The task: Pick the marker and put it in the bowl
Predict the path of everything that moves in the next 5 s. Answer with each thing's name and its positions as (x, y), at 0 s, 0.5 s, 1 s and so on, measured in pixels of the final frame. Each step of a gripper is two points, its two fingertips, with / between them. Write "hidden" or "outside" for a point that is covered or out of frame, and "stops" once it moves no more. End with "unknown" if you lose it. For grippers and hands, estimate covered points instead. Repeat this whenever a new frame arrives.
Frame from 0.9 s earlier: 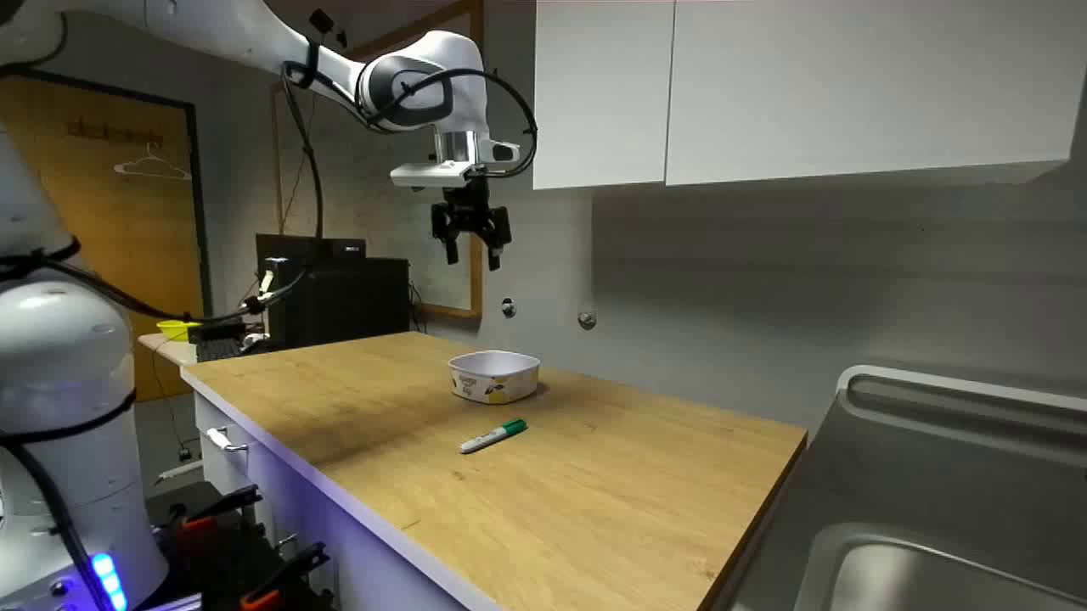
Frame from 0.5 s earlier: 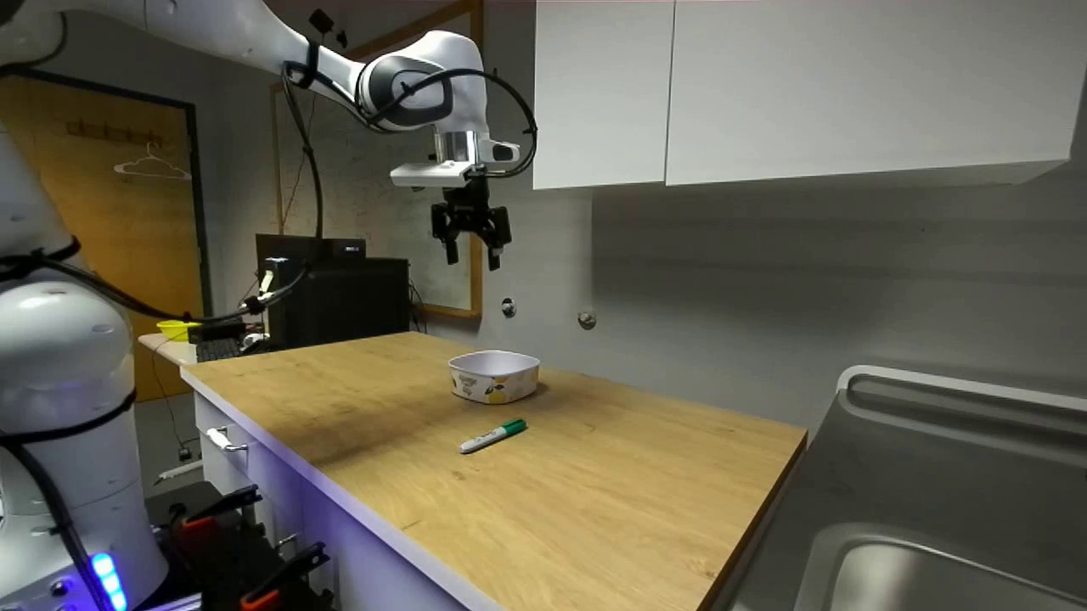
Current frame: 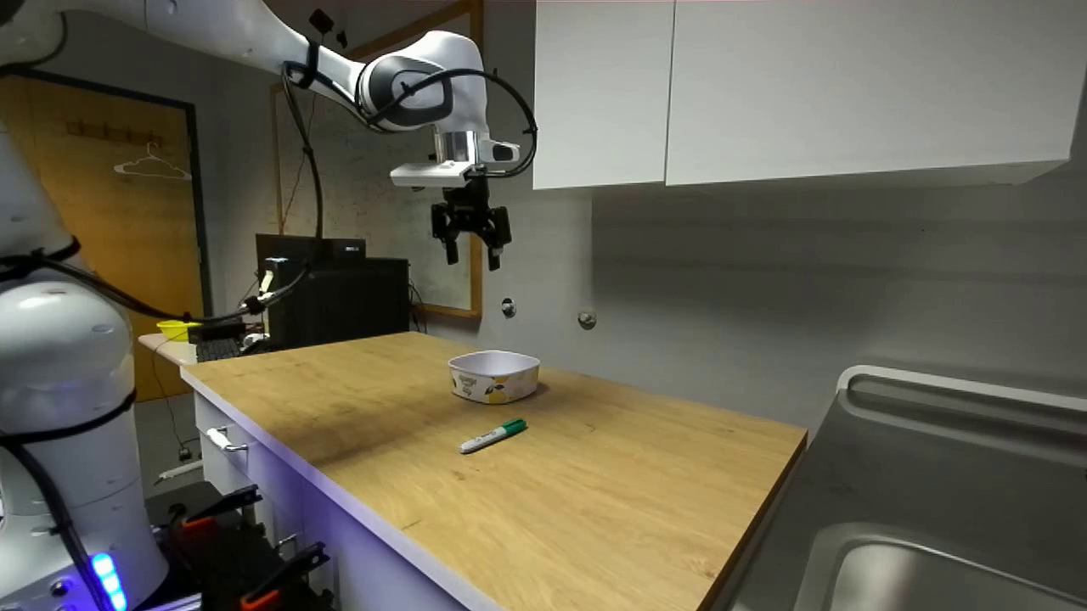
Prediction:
gripper: (495, 269)/(456, 263) (497, 268)/(458, 263) (518, 302)/(480, 296) (542, 346)/(504, 337) (558, 379)/(519, 369) (560, 413)/(520, 398) (539, 417)/(501, 400) (526, 431)/(487, 414) (519, 448)/(482, 430) (511, 445)/(496, 438) (509, 440)/(498, 435)

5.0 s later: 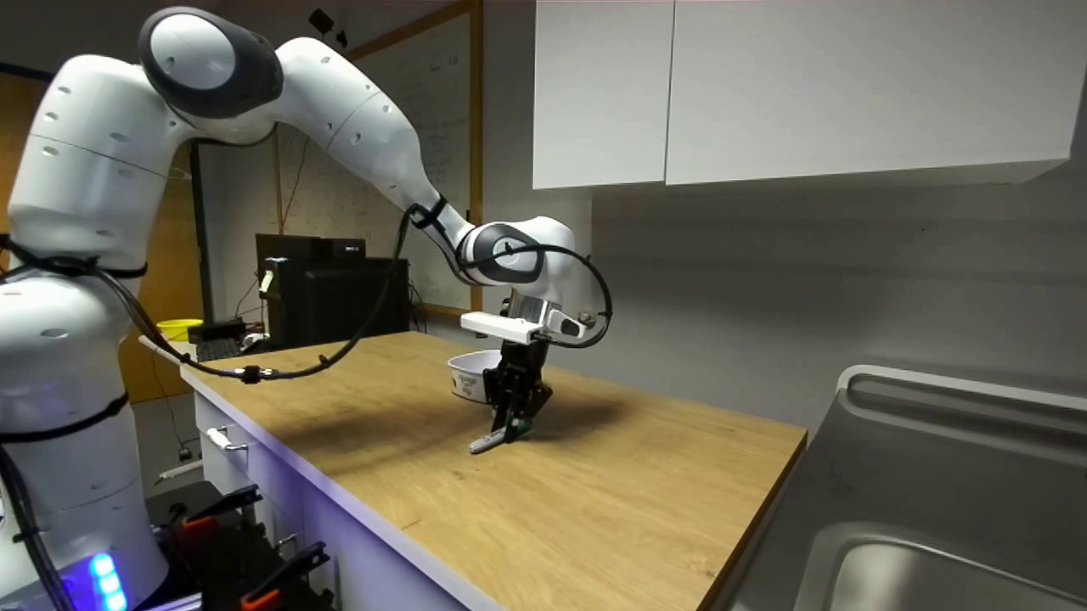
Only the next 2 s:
green-capped marker: (499, 436) (504, 380) (491, 332) (469, 337) (475, 357)
gripper: (509, 440)/(498, 435) (514, 383)/(504, 380) (501, 331)/(490, 330) (475, 338)/(465, 338) (482, 358)/(472, 358)

